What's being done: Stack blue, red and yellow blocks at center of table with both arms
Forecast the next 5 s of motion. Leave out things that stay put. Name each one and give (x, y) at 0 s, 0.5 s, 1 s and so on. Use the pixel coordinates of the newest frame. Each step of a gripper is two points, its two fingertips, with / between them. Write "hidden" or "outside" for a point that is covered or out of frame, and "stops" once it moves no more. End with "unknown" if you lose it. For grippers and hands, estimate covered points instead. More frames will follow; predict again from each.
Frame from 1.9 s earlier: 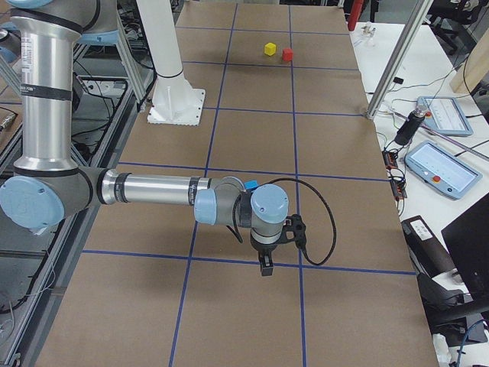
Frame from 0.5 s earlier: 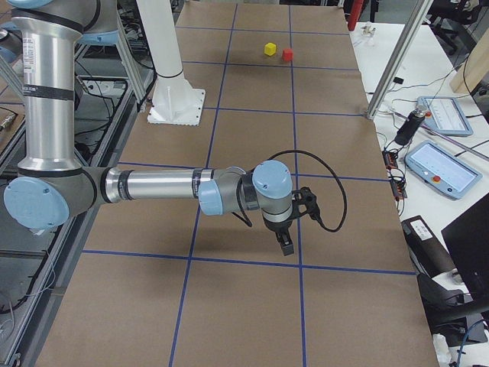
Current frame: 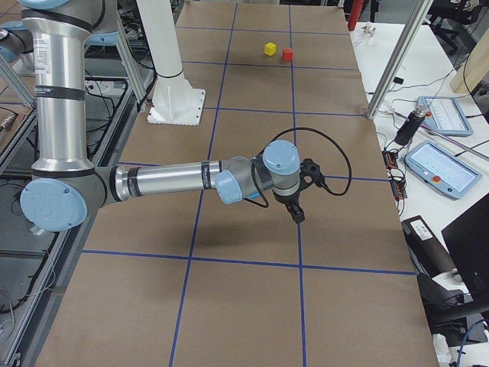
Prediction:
blue block: (251, 190) (251, 190) (251, 190) (251, 190) (251, 190) (252, 188) (265, 165) (278, 141) (283, 119) (282, 109) (279, 109)
robot's right gripper: (282, 195)/(296, 218) (276, 170)/(284, 190) (263, 170)/(269, 188) (251, 177)/(257, 195) (247, 179)/(252, 196) (248, 184)/(252, 196) (258, 171)/(262, 181) (276, 140)/(279, 149) (283, 115)/(284, 122) (276, 104)/(276, 111) (274, 105)/(274, 112)

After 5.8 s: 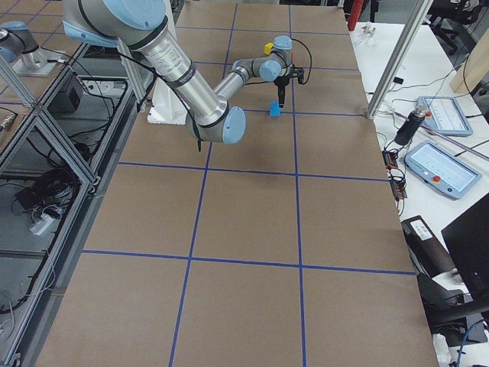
red block: hidden hidden (287, 54) (287, 54) (287, 54) (287, 54) (287, 54) (292, 54) (297, 54) (290, 73) (283, 90)
robot's left gripper: outside outside (287, 8)/(280, 14) (282, 29)/(279, 36) (286, 44)/(287, 51) (288, 50)/(288, 58) (284, 56)/(284, 64) (286, 56)/(285, 61) (292, 56)/(292, 61) (284, 76)/(284, 82) (278, 92)/(278, 98)
robot's right gripper: (282, 96)/(282, 108) (308, 98)/(309, 111) (325, 126)/(332, 142) (327, 163)/(339, 182) (320, 189)/(331, 211) (315, 202)/(325, 226) (315, 203)/(326, 227) (314, 205)/(324, 228) (302, 219)/(310, 243) (291, 242)/(299, 268) (287, 247)/(295, 273)

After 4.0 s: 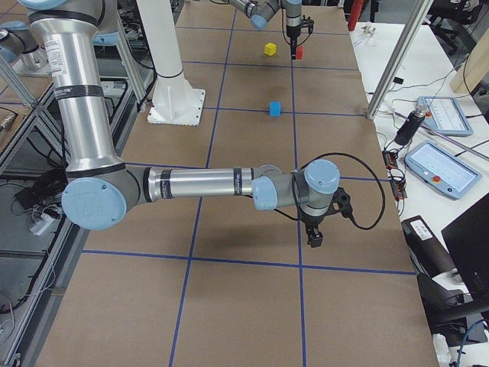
red block: (297, 53) (290, 72) (283, 90) (279, 95) (277, 98) stops
robot's left gripper: (292, 56)/(292, 61) (285, 75)/(285, 80) (278, 91)/(278, 98) (275, 97)/(274, 104) (272, 99)/(271, 106) (271, 100)/(271, 107) (271, 100)/(270, 107) (270, 101)/(269, 108) (270, 101)/(269, 108) (270, 100)/(269, 108) (272, 92)/(271, 103)
robot's right gripper: (302, 218)/(311, 242) (292, 241)/(299, 267) (287, 247)/(295, 273) stops

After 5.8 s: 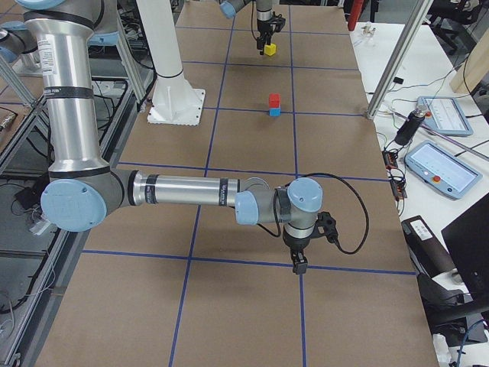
robot's left gripper: (268, 47)/(261, 56) (268, 38)/(259, 46) (269, 46)/(260, 52) (272, 43)/(263, 49) (278, 44)/(270, 50) (278, 45)/(271, 51) (277, 46)/(270, 51) (275, 47)/(268, 52) stops

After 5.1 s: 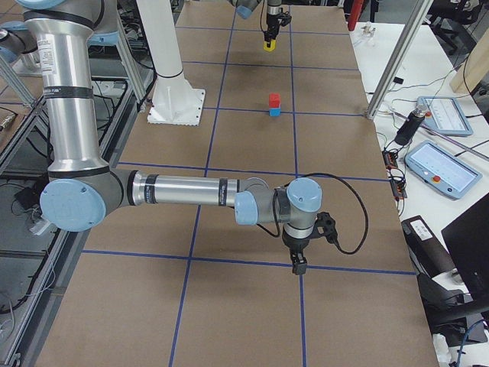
yellow block: (269, 45) (273, 50) (273, 75) (274, 88) (275, 90) stops
robot's left gripper: (272, 46)/(268, 49) (276, 48)/(274, 53) (273, 73)/(274, 79) (274, 91)/(276, 98) (277, 91)/(278, 98) (278, 90)/(279, 97) (277, 90)/(277, 96) (276, 90)/(277, 96) (275, 90)/(276, 97) (274, 91)/(275, 98) (273, 87)/(274, 97)

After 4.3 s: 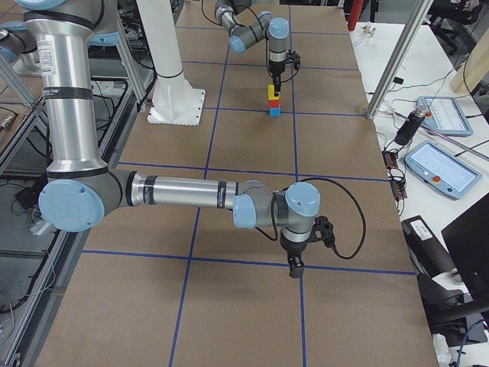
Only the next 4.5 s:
robot's left gripper: (274, 91)/(275, 97) (274, 90)/(275, 98) (271, 76)/(270, 87) (272, 37)/(268, 46) outside/(275, 7) outside outside stops
robot's right gripper: (286, 248)/(293, 274) (286, 248)/(293, 274) (286, 248)/(293, 274) (284, 249)/(291, 275) (281, 251)/(287, 277) (284, 242)/(287, 269) (282, 238)/(283, 265) stops

